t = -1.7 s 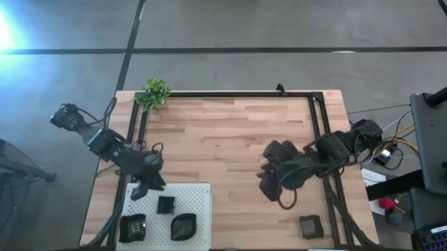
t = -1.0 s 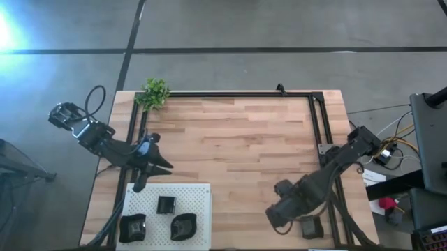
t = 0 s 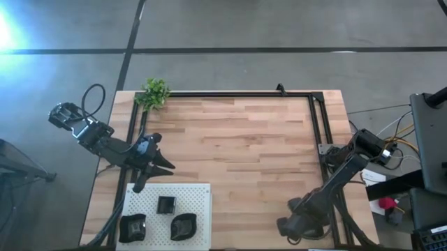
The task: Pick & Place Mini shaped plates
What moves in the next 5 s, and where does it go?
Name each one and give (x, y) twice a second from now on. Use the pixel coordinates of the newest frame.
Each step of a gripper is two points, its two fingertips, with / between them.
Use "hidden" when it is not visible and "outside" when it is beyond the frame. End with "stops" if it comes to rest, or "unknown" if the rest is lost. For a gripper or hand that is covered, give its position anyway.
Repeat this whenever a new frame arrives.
small black square plate: (312, 227) (312, 227) hidden (265, 173) (251, 169) (231, 165) (228, 165) (228, 166) (228, 166) (227, 164) (220, 165)
robot's left gripper: (175, 168)/(174, 173) (175, 168)/(174, 172) (175, 167)/(174, 172) (181, 168)/(180, 173) (196, 164)/(195, 169) (216, 160)/(215, 164) (224, 161)/(222, 166) (227, 162)/(226, 167) (225, 166)/(223, 170) (224, 170)/(224, 170) (219, 169)/(219, 169)
robot's right gripper: (298, 233)/(305, 232) (301, 230)/(304, 229) (308, 223)/(308, 223) (279, 198)/(279, 198) (250, 176)/(250, 176) (238, 173)/(238, 173) (237, 174)/(237, 174) (238, 174)/(238, 174) (238, 174)/(238, 174) (237, 173)/(237, 173) (235, 172)/(233, 166)

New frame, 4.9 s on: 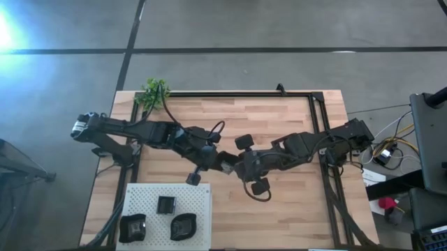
small black square plate: (226, 162) (195, 177) (164, 191) (140, 211) (135, 223) (136, 224) stops
robot's left gripper: (222, 169)/(222, 169) (198, 168)/(198, 168) (160, 195)/(160, 195) (131, 223)/(131, 223) (119, 233)/(119, 233) (122, 235)/(122, 235) (123, 236)/(120, 237) (124, 226)/(120, 228) (141, 191)/(141, 191) (142, 159)/(142, 159) (135, 139)/(135, 139)
robot's right gripper: (236, 171)/(234, 166) (234, 170)/(232, 162) (234, 169)/(233, 162) (234, 166)/(233, 161) (232, 160)/(232, 154) (232, 160)/(232, 155) (232, 159)/(232, 155) (232, 159)/(232, 155) (243, 152)/(243, 152) (263, 145)/(263, 145) (285, 138)/(285, 138)

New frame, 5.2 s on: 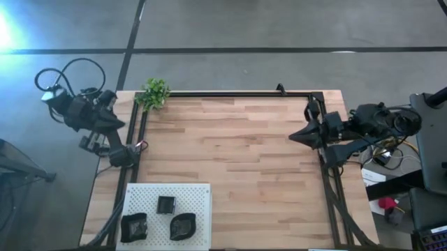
robot's left gripper: (130, 137)/(130, 137) (122, 129)/(122, 129) (121, 123)/(121, 123) (122, 122)/(122, 122) (125, 126)/(125, 126) (133, 139)/(133, 139) (148, 156)/(148, 156) (156, 164)/(156, 164) (159, 161)/(159, 161) (165, 155)/(165, 155) (173, 149)/(173, 149)
robot's right gripper: (289, 139)/(289, 139) (301, 137)/(301, 137) (312, 134)/(312, 134) (320, 133)/(320, 132) (327, 131)/(327, 131) (316, 136)/(316, 136) (301, 145)/(301, 145) (296, 149)/(296, 149) (296, 149)/(296, 149) (295, 148)/(295, 148) (295, 146)/(295, 145)

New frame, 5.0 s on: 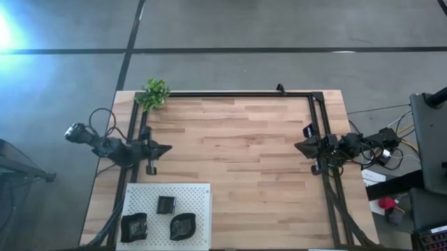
robot's right gripper: (295, 146)/(295, 145) (288, 145)/(288, 145) (285, 148)/(285, 148) stops

